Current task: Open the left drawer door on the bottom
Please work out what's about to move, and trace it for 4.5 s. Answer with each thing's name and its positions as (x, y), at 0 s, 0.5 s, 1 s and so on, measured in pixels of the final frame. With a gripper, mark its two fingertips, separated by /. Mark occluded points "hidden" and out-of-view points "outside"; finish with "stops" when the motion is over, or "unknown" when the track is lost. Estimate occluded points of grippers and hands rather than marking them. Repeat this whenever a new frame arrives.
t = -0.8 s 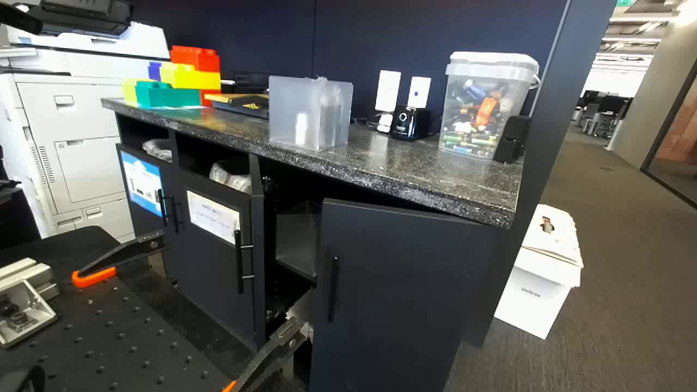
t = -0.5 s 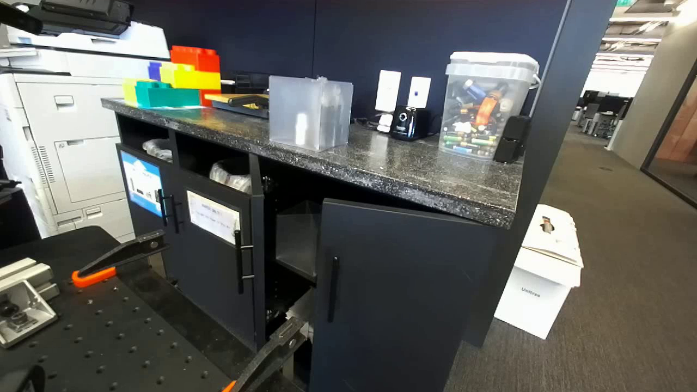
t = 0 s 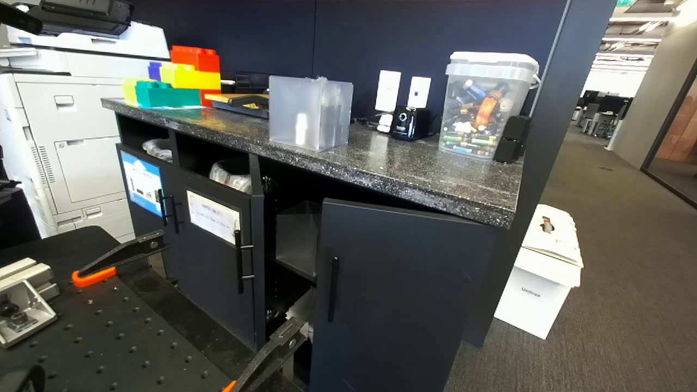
black cabinet door with bar handle: (262, 259) (262, 259) (262, 259) (262, 259) (262, 259) (262, 259) (251, 257) (231, 252) (209, 243) (215, 245)
black two-finger gripper: outside outside (302, 39)/(347, 14) (300, 121)/(339, 112) (297, 169)/(331, 166) (287, 193)/(318, 189) (272, 204)/(303, 197) (255, 207)/(287, 198) (238, 202)/(270, 195) (242, 201)/(272, 194)

